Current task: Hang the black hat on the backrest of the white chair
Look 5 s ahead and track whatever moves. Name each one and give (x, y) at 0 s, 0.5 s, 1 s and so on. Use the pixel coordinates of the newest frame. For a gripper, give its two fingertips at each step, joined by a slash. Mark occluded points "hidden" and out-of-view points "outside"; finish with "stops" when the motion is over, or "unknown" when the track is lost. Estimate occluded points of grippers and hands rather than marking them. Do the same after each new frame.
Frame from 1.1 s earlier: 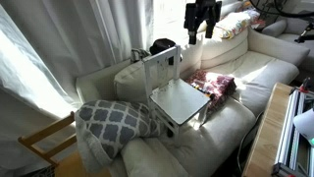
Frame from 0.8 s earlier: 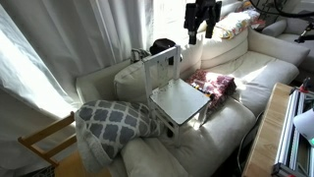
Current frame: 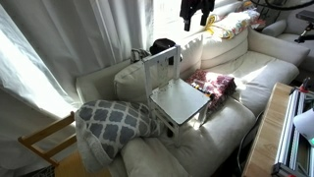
gripper: (202, 26)/(188, 31) (181, 18)/(168, 22) (179, 17)/(166, 20) (179, 17)/(166, 21) (180, 31)/(169, 35) (170, 37)/(161, 42) (169, 37)/(160, 42) (168, 40)/(160, 45) (168, 44)/(160, 49) (165, 47)/(162, 50) (165, 43)/(164, 44)

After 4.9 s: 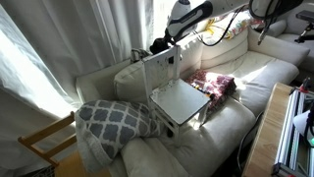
black hat: (165, 50) (167, 40) (169, 29) (176, 32) (179, 34) (181, 37) (183, 39) (182, 45) (183, 56) (183, 59) (183, 59)
gripper: (165, 45)/(164, 46) (169, 34)/(168, 34) (172, 21)/(171, 22) (178, 24)/(177, 24) (179, 24)/(179, 24) (179, 23)/(179, 23) (186, 30)/(186, 30) (185, 38)/(185, 38) (185, 43)/(185, 43) (187, 42)/(188, 43) (192, 16)/(194, 18)

